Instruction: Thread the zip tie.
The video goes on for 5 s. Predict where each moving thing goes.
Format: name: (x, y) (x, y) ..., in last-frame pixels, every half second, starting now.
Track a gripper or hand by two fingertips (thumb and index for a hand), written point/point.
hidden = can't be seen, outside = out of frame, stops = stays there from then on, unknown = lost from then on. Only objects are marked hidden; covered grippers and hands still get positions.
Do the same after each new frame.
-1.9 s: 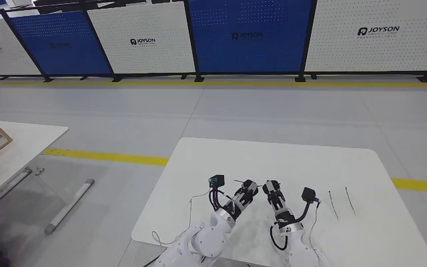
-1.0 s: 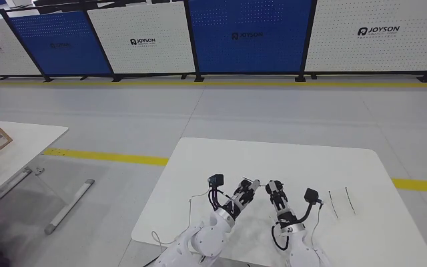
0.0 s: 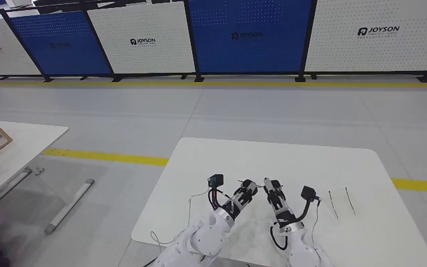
black zip tie: (250, 184) (247, 180) (244, 178) (242, 176) (242, 176) (244, 178) (246, 180) stops
black zip tie: (271, 186) (267, 180) (264, 176) (261, 174) (262, 174) (264, 175) (266, 178) stops
robot's left gripper: (255, 182)/(255, 181) (251, 176)/(251, 175) (246, 173)/(246, 173) (246, 173)/(246, 173) (246, 173)/(247, 173) (250, 176)/(250, 176) stops
robot's right gripper: (265, 178)/(268, 181) (269, 179)/(278, 187) (264, 185)/(286, 187) (258, 188)/(285, 188) (252, 188)/(282, 186) (247, 187)/(271, 183) (250, 184)/(261, 182) (250, 183)/(262, 181) (256, 182)/(256, 182) (255, 183)/(255, 183) (251, 183)/(262, 181)

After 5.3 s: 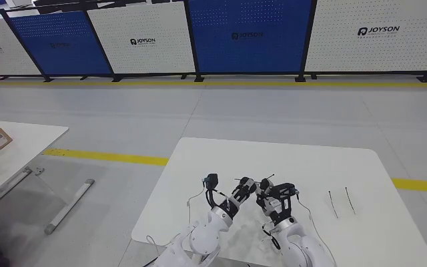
right robot hand: (257, 186)/(264, 181) (256, 185)/(262, 182) (255, 186)/(262, 182) (257, 186)/(263, 182) (257, 185)/(261, 182) (258, 185)/(261, 182) (258, 185)/(263, 182) (257, 186)/(266, 181) (259, 185)/(264, 181) (259, 185)/(262, 182) (258, 188)/(273, 183)

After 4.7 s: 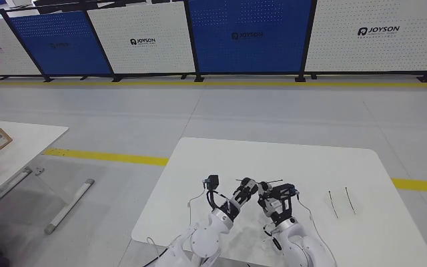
black zip tie: (271, 182) (267, 177) (265, 173) (264, 169) (266, 169) (268, 171) (270, 173) stops
robot's left gripper: (254, 179)/(254, 179) (249, 175)/(249, 175) (247, 171)/(247, 171) (247, 171)/(247, 171) (250, 172)/(250, 172) (251, 173)/(252, 173) (255, 176)/(255, 175) stops
robot's right gripper: (258, 183)/(258, 183) (259, 188)/(278, 183) (258, 193)/(289, 183) (257, 194)/(287, 182) (255, 188)/(285, 179) (252, 184)/(270, 177) (254, 181)/(268, 176) (258, 179)/(265, 177) (257, 179)/(264, 176) (261, 177)/(261, 177) (260, 178)/(260, 178)

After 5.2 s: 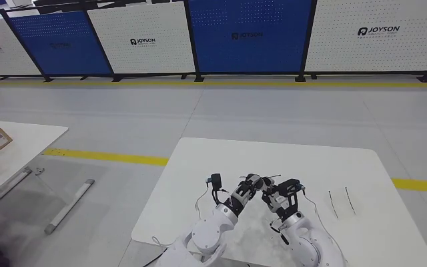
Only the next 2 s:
black zip tie: (253, 177) (254, 177) (255, 176) (253, 175) (245, 172)
black zip tie: (270, 177) (267, 178) (265, 179) (262, 178) (254, 176)
robot's left gripper: (258, 174)/(258, 174) (261, 173)/(261, 172) (261, 172)/(262, 172) (258, 171)/(258, 171) (248, 169)/(248, 169)
robot's right gripper: (260, 178)/(260, 178) (258, 180)/(259, 180) (257, 181)/(257, 181) (261, 179)/(266, 177) (297, 184)/(325, 179)

